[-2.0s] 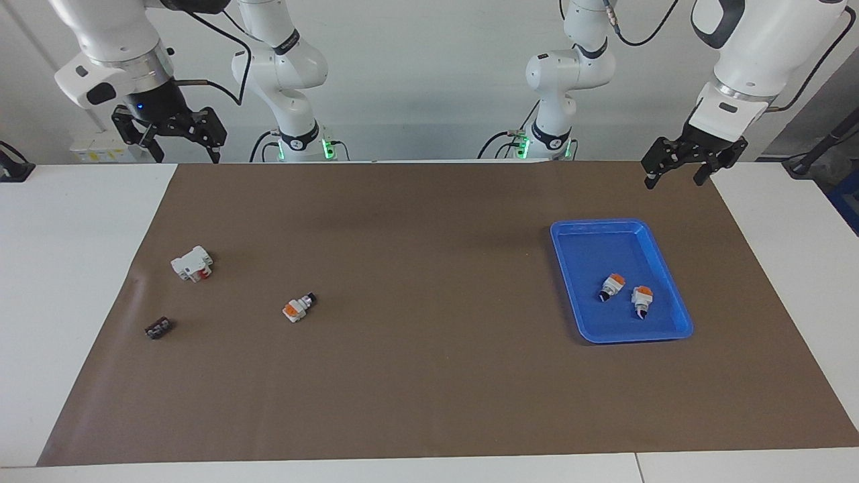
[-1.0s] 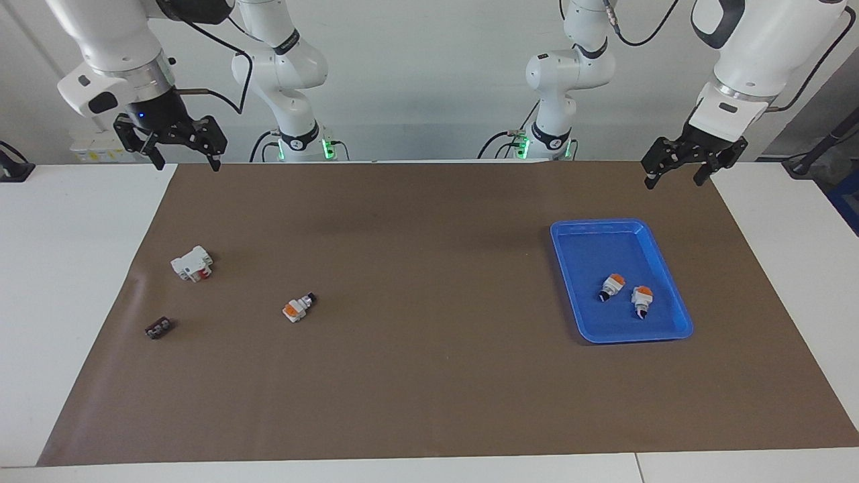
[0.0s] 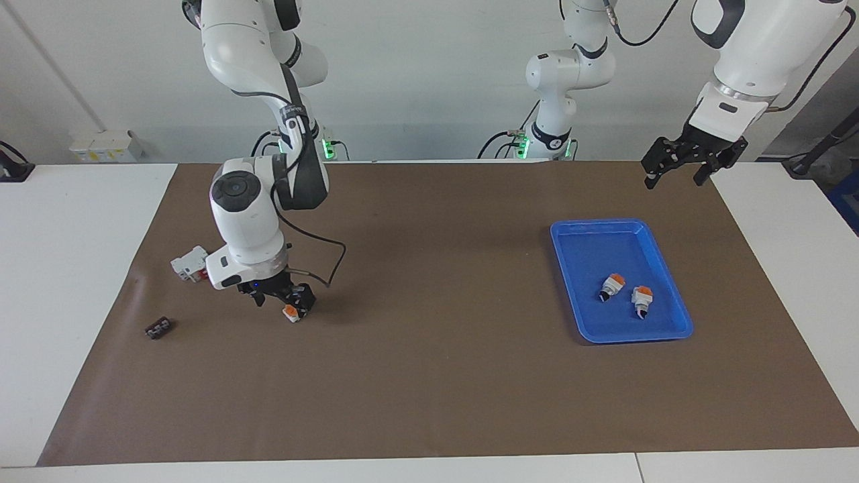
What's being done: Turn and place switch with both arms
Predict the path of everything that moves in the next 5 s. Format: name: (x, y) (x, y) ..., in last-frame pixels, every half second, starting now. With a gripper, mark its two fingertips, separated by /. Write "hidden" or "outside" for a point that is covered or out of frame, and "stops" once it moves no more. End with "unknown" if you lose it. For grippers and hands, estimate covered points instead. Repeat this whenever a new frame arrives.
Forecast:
white switch with orange end and black knob: (299, 307) (299, 307) (298, 307) (295, 299) (316, 249) (403, 175) (443, 152) (457, 148) stops
robot's left gripper: (652, 185)/(697, 181) (652, 185)/(697, 181) (652, 185)/(697, 181) (652, 185)/(697, 181) (652, 185)/(697, 181) (652, 185)/(697, 181) (640, 184)/(687, 181) (599, 172)/(634, 175) (535, 150)/(561, 152) (503, 136)/(521, 137) (465, 130)/(480, 131)
robot's right gripper: (263, 304)/(301, 314) (280, 300)/(311, 315) (287, 307)/(309, 320) (289, 301)/(303, 308) (317, 249)/(328, 257) (407, 170)/(415, 178) (448, 149)/(453, 161) (458, 145)/(462, 158) stops

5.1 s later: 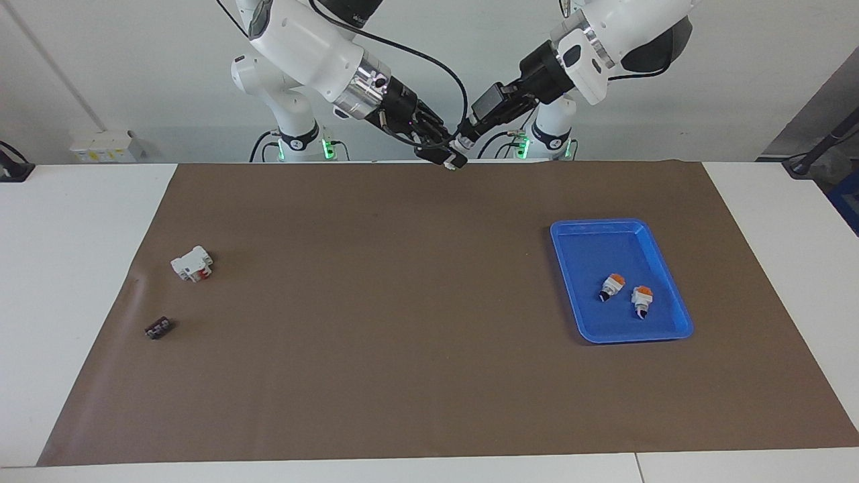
robot's left gripper: (463, 131)/(476, 131) (470, 140)/(477, 140) (471, 141)/(475, 141) (465, 139)/(470, 140) (464, 138)/(467, 139) (462, 140)/(465, 142) (461, 140)/(465, 144) (456, 143)/(460, 147) stops

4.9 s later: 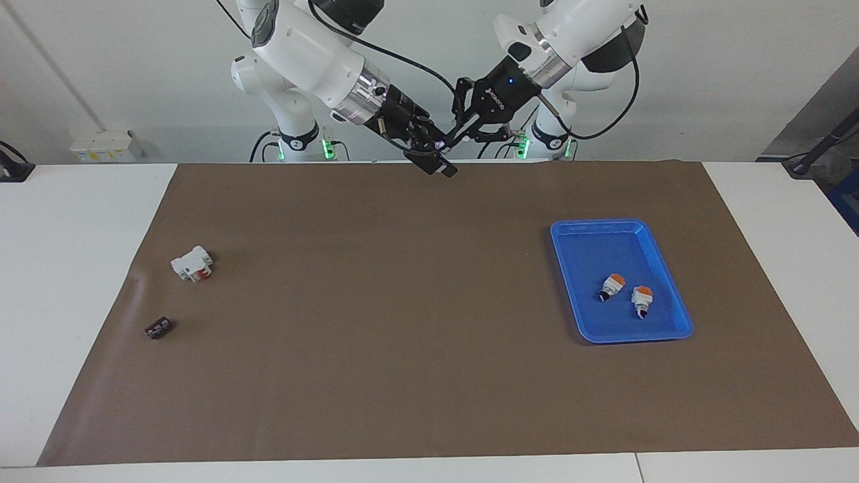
white switch with orange end and black knob: (438, 152) (518, 196) (591, 211) (604, 228) (609, 262) (598, 270) stops
robot's left gripper: (448, 140)/(452, 144) (521, 180)/(525, 183) (605, 196)/(609, 197) (610, 214)/(614, 215) (619, 231)/(640, 233) (627, 232)/(665, 232) (602, 190)/(644, 188) (576, 135)/(624, 134) (590, 150)/(638, 146) (616, 164)/(662, 159) (621, 166)/(667, 160)
robot's right gripper: (445, 143)/(454, 172) (430, 131)/(446, 155) (363, 141)/(398, 148) (253, 178)/(298, 178) (195, 163)/(245, 166) (165, 164)/(215, 169) (175, 165)/(225, 170) (177, 158)/(227, 161) stops

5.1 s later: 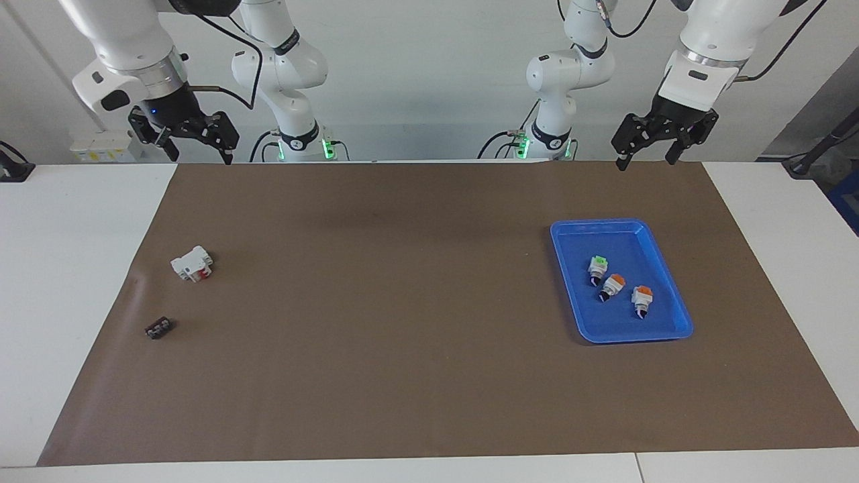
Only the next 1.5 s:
robot's left gripper: (623, 167)/(669, 161) (656, 174)/(702, 167) (669, 179)/(717, 174) (656, 179)/(705, 179)

